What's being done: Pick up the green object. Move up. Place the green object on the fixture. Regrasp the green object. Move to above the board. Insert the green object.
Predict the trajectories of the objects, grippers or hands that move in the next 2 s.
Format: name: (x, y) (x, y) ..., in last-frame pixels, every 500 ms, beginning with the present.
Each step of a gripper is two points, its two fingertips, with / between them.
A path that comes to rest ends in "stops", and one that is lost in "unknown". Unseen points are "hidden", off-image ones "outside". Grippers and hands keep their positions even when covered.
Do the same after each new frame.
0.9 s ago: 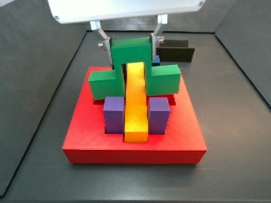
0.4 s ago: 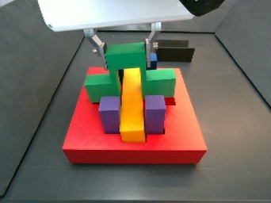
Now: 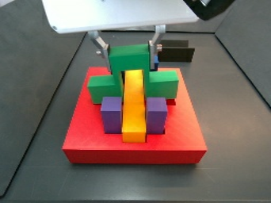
green arch block: (132, 76) (136, 80) (134, 85) (134, 93) (135, 94)
gripper: (141, 65)/(119, 67) (146, 69)/(125, 71) (142, 76)/(122, 76) (142, 88)/(123, 88) (144, 90)/(125, 90)

